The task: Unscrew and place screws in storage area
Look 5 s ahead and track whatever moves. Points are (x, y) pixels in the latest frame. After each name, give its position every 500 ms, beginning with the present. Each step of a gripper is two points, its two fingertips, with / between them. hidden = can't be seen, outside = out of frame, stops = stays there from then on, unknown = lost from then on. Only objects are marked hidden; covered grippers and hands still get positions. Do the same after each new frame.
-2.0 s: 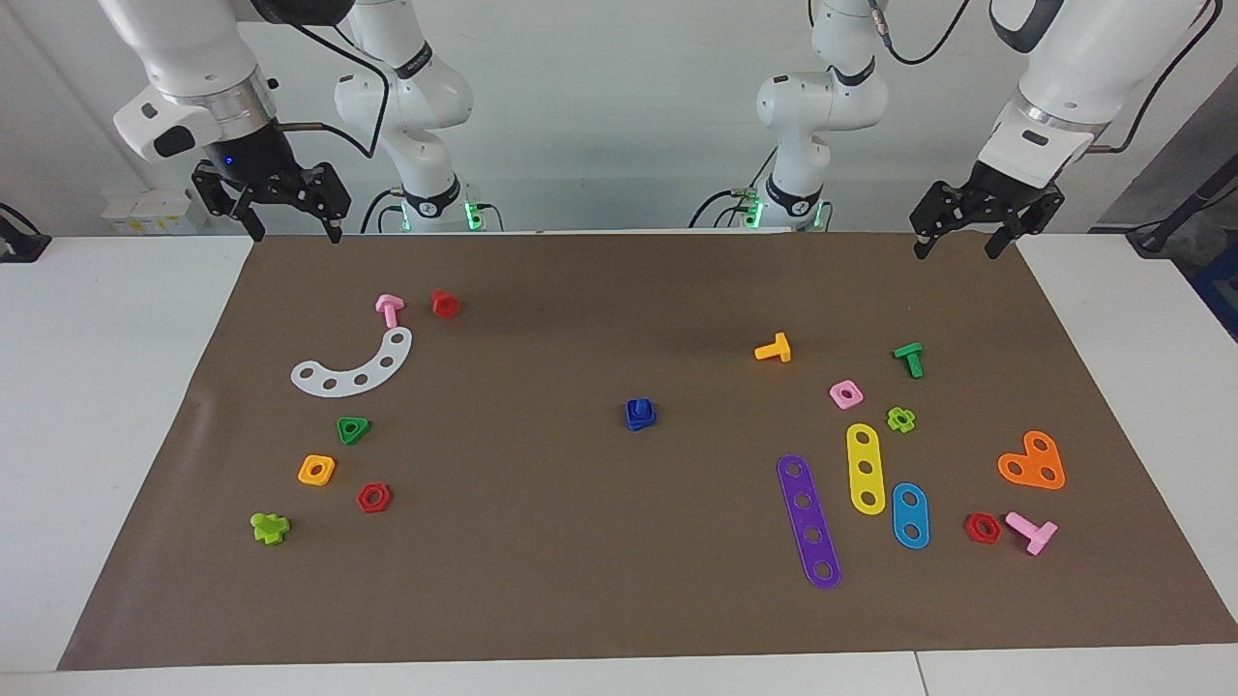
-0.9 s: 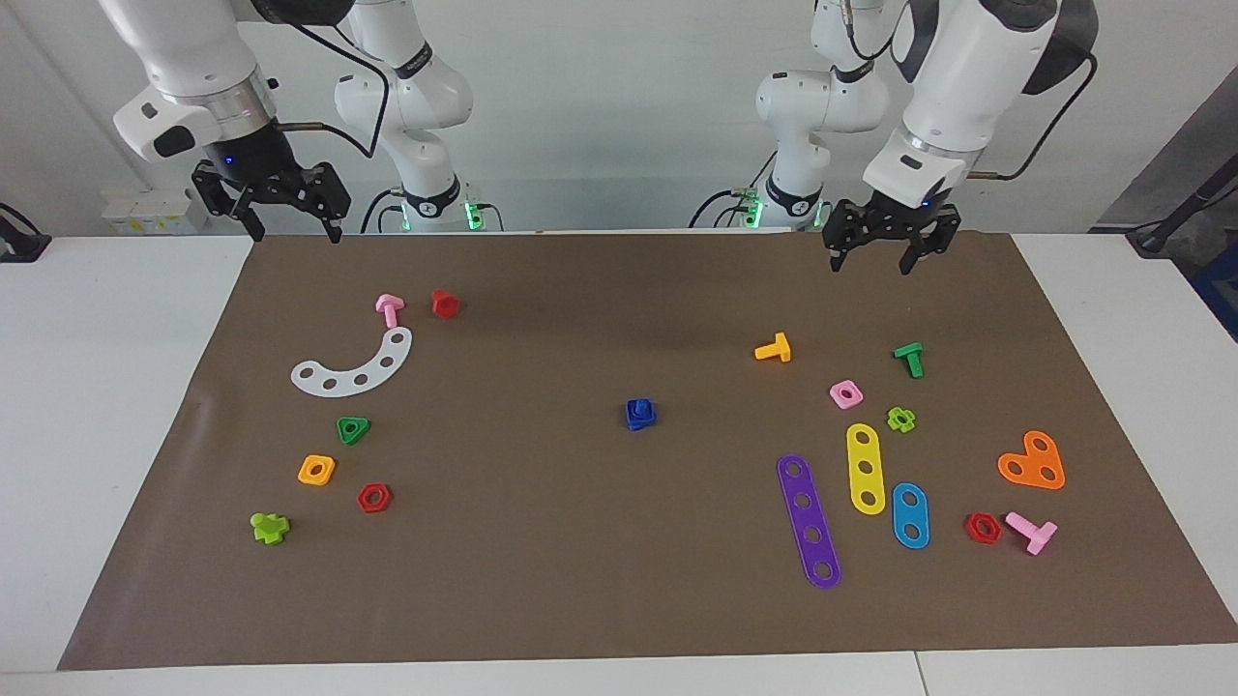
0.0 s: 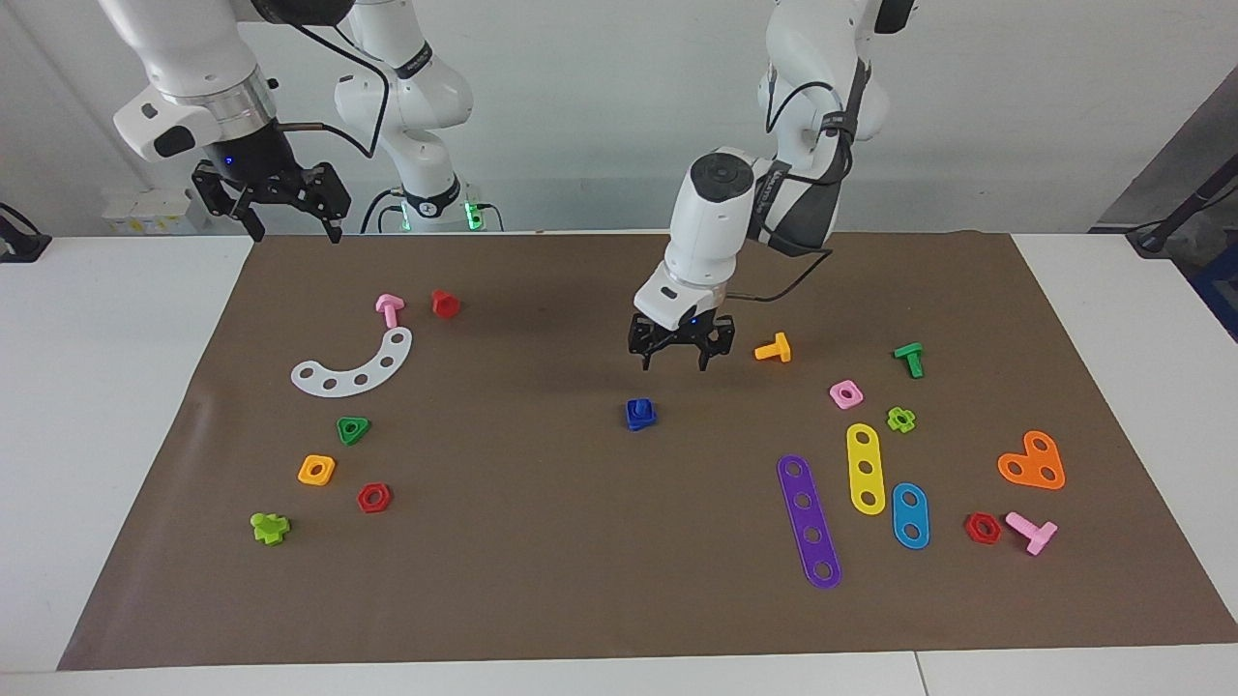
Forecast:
robot's left gripper: (648, 365)/(701, 366) (627, 402)/(677, 399) (627, 416)/(673, 412) (625, 422)/(671, 419) (623, 422)/(665, 420) stops

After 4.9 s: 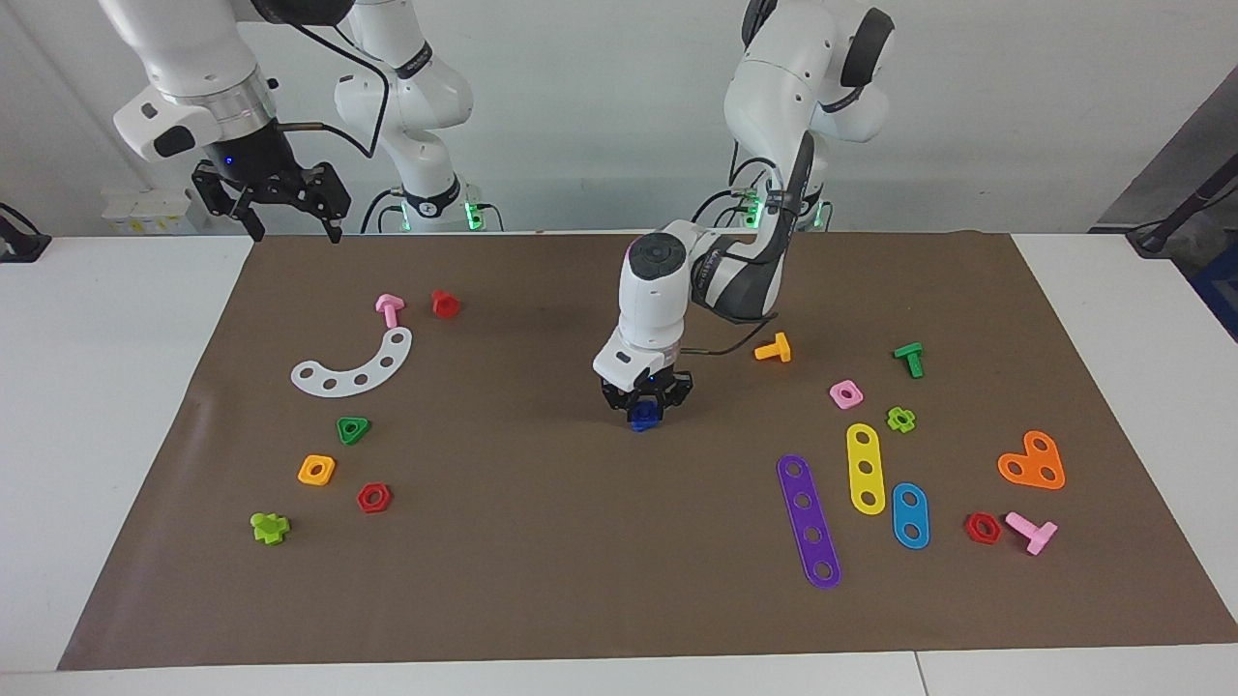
blue square nut: (644, 406) (644, 407) (645, 408) (645, 408) (644, 408) (644, 406) (646, 404) (649, 400) (693, 401) (783, 422) (789, 427)
robot's left gripper: (629, 418)/(657, 417) (629, 418)/(658, 417) (626, 418)/(660, 416) (626, 418)/(660, 417) (629, 419)/(656, 417) (630, 419)/(656, 417) (632, 416)/(658, 414) (631, 411)/(658, 409) (679, 403)/(708, 402) (778, 428)/(805, 430) (772, 411)/(824, 417)
robot's right gripper: (262, 236)/(333, 238) (262, 236)/(333, 238) (262, 236)/(333, 238) (262, 236)/(333, 238) (262, 236)/(333, 238) (262, 236)/(333, 238) (262, 236)/(333, 238) (262, 236)/(333, 238) (262, 236)/(333, 238) (262, 237)/(333, 239) (323, 257)/(394, 257)

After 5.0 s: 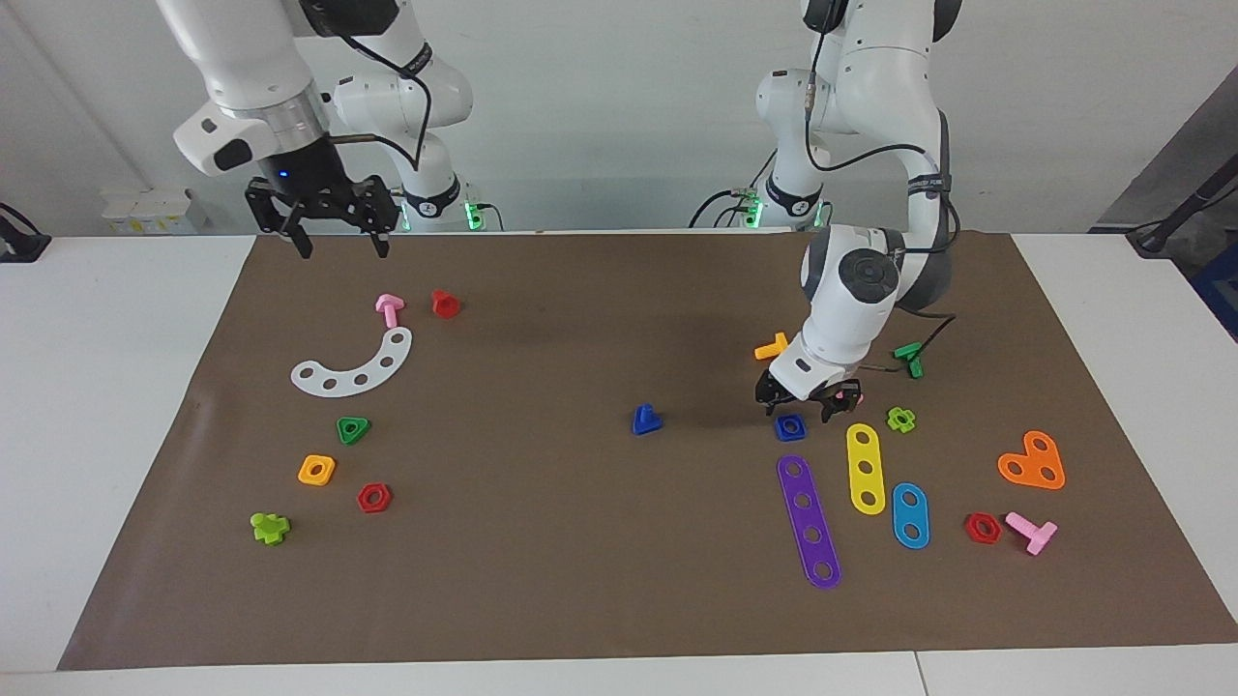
blue triangle-head screw: (646, 420) (646, 420) (646, 420) (646, 420) (646, 420) (644, 420) (641, 422) (514, 434) (415, 441) (395, 436) (399, 441)
robot's left gripper: (773, 414)/(821, 419) (861, 368)/(922, 368) (984, 275)/(1047, 267) (978, 261)/(1041, 253) (947, 279)/(1008, 273) stops
robot's right gripper: (309, 252)/(380, 252) (476, 315)/(540, 315) (600, 387)/(656, 389) (625, 416)/(662, 417) (631, 418)/(652, 419) (632, 418)/(651, 418) (638, 419)/(649, 419) (528, 433)/(540, 434) (402, 438)/(414, 438) (388, 430)/(400, 430) (374, 428)/(412, 428)

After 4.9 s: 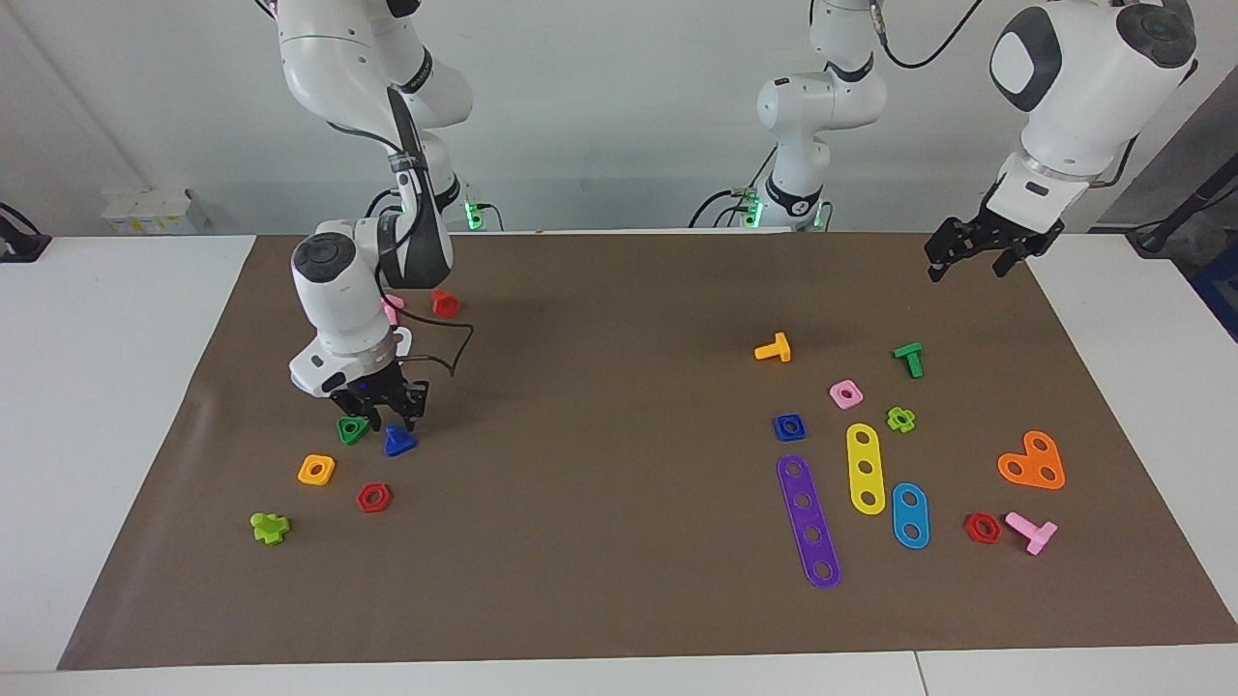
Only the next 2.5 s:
robot's right gripper: (380, 428)/(408, 428) (336, 402)/(398, 406) (263, 298)/(331, 307) (228, 244)/(297, 252) (240, 246)/(312, 251) (243, 246)/(314, 251)

